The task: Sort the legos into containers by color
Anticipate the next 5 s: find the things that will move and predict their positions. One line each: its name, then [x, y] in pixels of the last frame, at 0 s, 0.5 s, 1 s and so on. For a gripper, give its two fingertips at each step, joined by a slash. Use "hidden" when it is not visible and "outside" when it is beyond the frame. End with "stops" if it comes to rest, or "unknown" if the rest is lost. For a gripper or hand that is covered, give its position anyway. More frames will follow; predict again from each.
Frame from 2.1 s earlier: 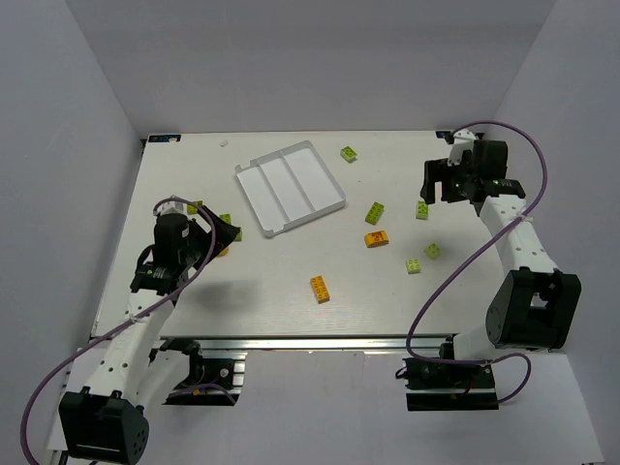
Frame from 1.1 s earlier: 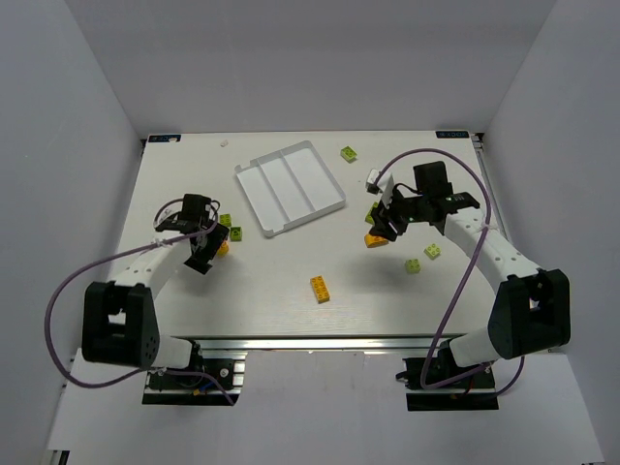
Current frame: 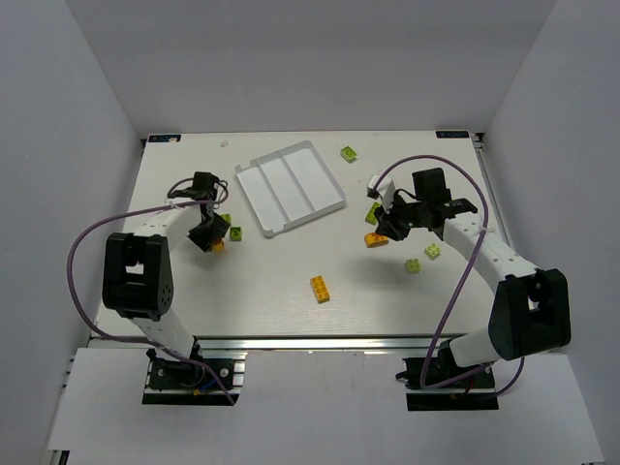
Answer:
rounded orange lego with red print: [217, 244] [256, 195] stops
curved orange lego: [376, 238] [376, 238] [376, 238] [372, 236] [365, 230] [285, 204] [274, 210] stops
robot's left gripper: [210, 248]/[220, 237] [248, 198]/[261, 190] [249, 193]/[268, 183] [245, 191]/[266, 180] [237, 229]/[257, 216] [227, 237]/[246, 223] [227, 245]/[245, 230] [252, 242]/[256, 239] [242, 262]/[256, 252] [235, 265]/[249, 254] [228, 266]/[243, 256]
robot's right gripper: [376, 231]/[378, 227] [375, 231]/[377, 227] [372, 244]/[384, 222] [375, 252]/[373, 228] [376, 247]/[373, 238] [282, 206]/[285, 197] [265, 209]/[273, 201] [287, 199]/[287, 199] [317, 263]/[332, 245] [305, 286]/[322, 268] [311, 297]/[326, 284]

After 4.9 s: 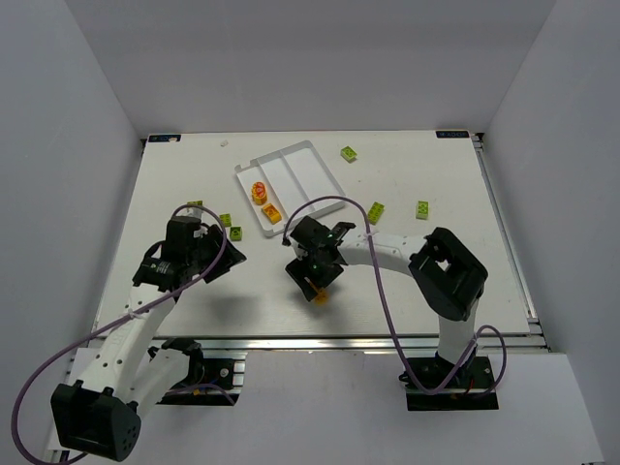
long orange lego: [319, 291] [321, 281] hidden [267, 208] stops
small green lego: [235, 233] [235, 233] [235, 233] [235, 233] [235, 233] [235, 233] [238, 230] [275, 177] [288, 186] [291, 193] [292, 195]
robot's left gripper: [229, 267]/[244, 257] [226, 265]/[241, 255] [222, 261]/[237, 251] [219, 260]/[236, 247] [225, 246]/[234, 242] [226, 231]/[244, 227] [232, 228]/[243, 226] [275, 172]/[284, 168] [286, 181]/[296, 177] [280, 188]/[296, 182] [241, 184]/[262, 175]
robot's right gripper: [309, 298]/[326, 284] [316, 285]/[323, 277] [253, 194]/[259, 185] [260, 213]/[274, 196] [291, 183]/[293, 180] [333, 193]/[345, 180] [352, 180]/[358, 173] [367, 175]/[367, 175] [371, 184]/[384, 177] [377, 198]/[394, 197] [362, 206]/[387, 208]

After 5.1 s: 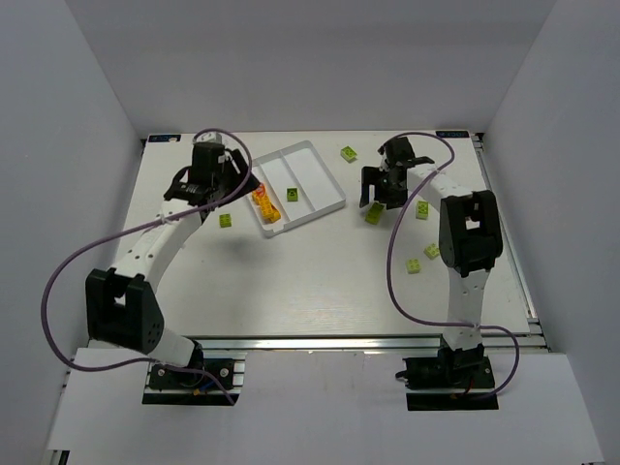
long green lego: [374, 213] [375, 214] [358, 208] [313, 190] [292, 208] stops
medium green lego: hidden hidden hidden [195, 206] [195, 206] [195, 206] [196, 205] [229, 191] [280, 170] [283, 182] [283, 183]
robot's left gripper: [237, 192]/[257, 182] [205, 219]/[229, 204] [191, 215]/[214, 199] [192, 213]/[213, 196] [189, 210]/[208, 192] [190, 212]/[206, 195] [190, 209]/[196, 202] [229, 185]/[235, 177] [280, 167]/[287, 160] [275, 168]/[279, 165] [225, 203]/[245, 194]
robot's right gripper: [362, 206]/[387, 208] [367, 211]/[385, 211] [364, 202]/[374, 201] [306, 185]/[312, 178] [286, 197]/[299, 184] [304, 181]/[320, 165] [335, 184]/[347, 170] [348, 187]/[350, 184] [350, 193]/[353, 189] [351, 195]/[357, 188] [355, 199]/[366, 190]

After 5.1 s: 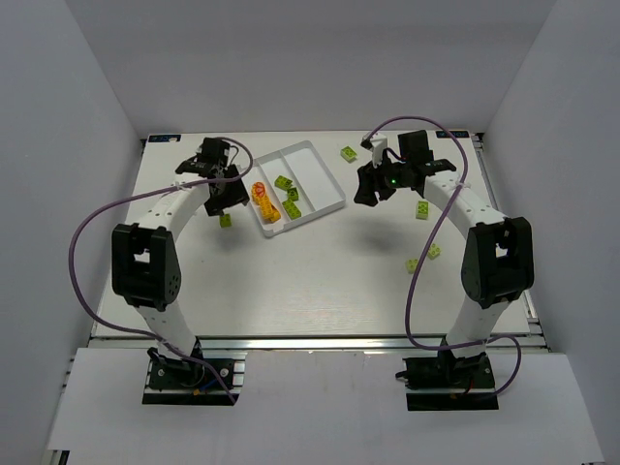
small green lego: [225, 220] [226, 220] hidden hidden hidden hidden [216, 169] [216, 169] [219, 165] [238, 158] [280, 173]
robot's left gripper: [223, 212]/[243, 203] [217, 227]/[237, 224] [230, 217]/[230, 217] [211, 187]/[230, 179] [201, 183]/[220, 174] [203, 175]/[222, 169] [204, 166]/[219, 163] [206, 168]/[223, 164] [210, 168]/[219, 166] [236, 149]/[245, 145] [277, 173]/[285, 169]
robot's right gripper: [355, 200]/[367, 190] [357, 202]/[369, 192] [362, 200]/[372, 192] [363, 201]/[373, 192] [363, 200]/[374, 192] [363, 197]/[374, 188] [364, 197]/[375, 188] [364, 197]/[375, 188] [365, 196]/[376, 187] [372, 192]/[372, 192] [377, 191]/[397, 182]

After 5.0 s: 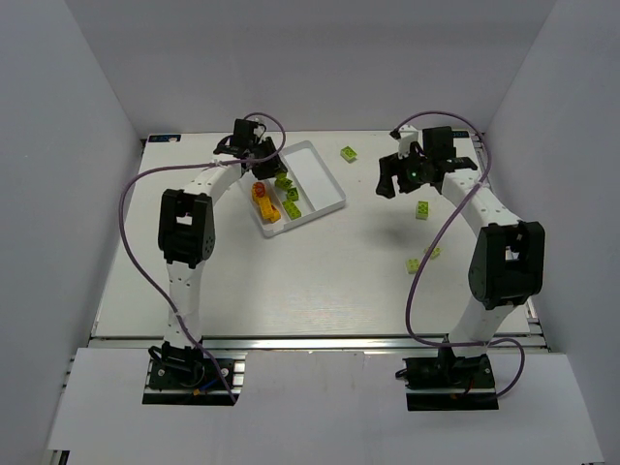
rectangular light green lego: [422, 209] [422, 209] [422, 209] [422, 209] [359, 173] [323, 178] [318, 194] stops
small light green lego: [432, 251] [432, 251] [432, 251] [432, 251] hidden hidden [432, 251] [432, 251] [432, 251] [421, 242] [341, 183]
robot's left gripper: [277, 173]/[285, 169] [274, 167]/[289, 160] [250, 171]/[269, 164] [237, 212]/[257, 203] [237, 224]/[255, 213] [242, 225]/[258, 214] [256, 226]/[271, 215] [263, 226]/[276, 216] stops
robot's right gripper: [377, 191]/[397, 182] [395, 191]/[417, 187] [413, 205]/[435, 204] [416, 210]/[426, 210] [347, 168]/[355, 164] [316, 189]/[329, 182] [360, 185]/[363, 181] [414, 244]/[431, 231] [424, 254]/[439, 242] [419, 243]/[426, 237] [329, 184]/[335, 178]

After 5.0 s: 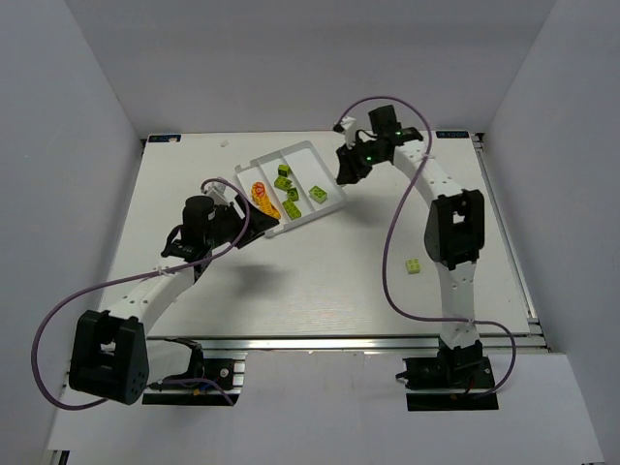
small light green lego: [343, 182] [323, 190] stops
square light green lego: hidden hidden [348, 153] [348, 153] hidden hidden [346, 156] [318, 144] [314, 168] [312, 177] [312, 177]
robot's left gripper: [264, 231]/[278, 221] [263, 232]/[277, 222] [277, 234]/[290, 224] [275, 232]/[289, 222] [275, 233]/[290, 222] [276, 230]/[291, 220] [279, 228]/[294, 217] [280, 224]/[294, 214] [276, 228]/[291, 218] [275, 226]/[290, 217] [276, 230]/[290, 223]
robot's right gripper: [338, 181]/[343, 176] [317, 188]/[327, 179] [351, 164]/[366, 155] [345, 164]/[361, 156] [343, 159]/[358, 151] [345, 155]/[353, 151] [342, 160]/[349, 155] [311, 150]/[317, 144] [307, 177]/[317, 167] [354, 158]/[358, 156] [407, 262]/[430, 255]

